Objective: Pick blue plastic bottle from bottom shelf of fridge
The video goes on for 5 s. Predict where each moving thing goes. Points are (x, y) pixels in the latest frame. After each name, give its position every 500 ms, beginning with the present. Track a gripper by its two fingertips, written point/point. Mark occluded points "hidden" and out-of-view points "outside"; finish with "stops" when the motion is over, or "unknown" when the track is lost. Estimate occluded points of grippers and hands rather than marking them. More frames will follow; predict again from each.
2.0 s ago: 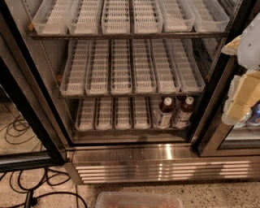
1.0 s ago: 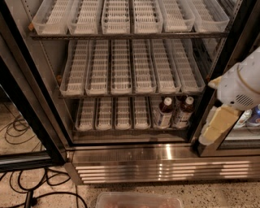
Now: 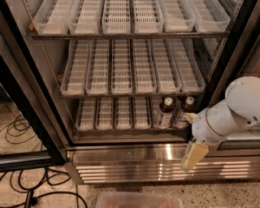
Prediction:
robot gripper: (184, 170)/(185, 115) (180, 169)/(188, 117) (176, 167)/(191, 120) (172, 165)/(193, 121) (165, 163)/(190, 122) (160, 161)/(188, 123) (156, 156)/(186, 123) (152, 154)/(184, 122) (150, 149)/(182, 122) (149, 144)/(180, 123) (149, 140)/(178, 122)

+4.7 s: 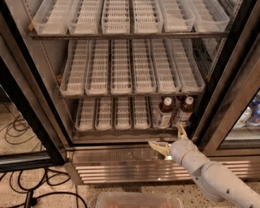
robot gripper: (149, 143)/(179, 123) (149, 139)/(178, 122) (150, 135)/(177, 122) (151, 131)/(175, 121) (151, 128)/(173, 118) (151, 126)/(173, 116) (152, 123)/(174, 115) (151, 119)/(175, 111) (149, 115)/(175, 108) (151, 115)/(173, 108) (152, 115)/(171, 109)

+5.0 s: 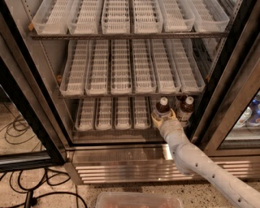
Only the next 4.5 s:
blue-labelled plastic bottle: (162, 113) (162, 115) (162, 115) (162, 115) (164, 114) (164, 113) (165, 114) (167, 116) (170, 125) (173, 130)
robot gripper: (152, 115)/(171, 109) (153, 116)/(171, 110) (153, 117)/(171, 110) (154, 117)/(172, 110) (154, 116)/(173, 109) (154, 116)/(174, 109) (155, 117)/(175, 110) (157, 121)/(176, 113) (161, 130)/(180, 121) (164, 136)/(182, 127)

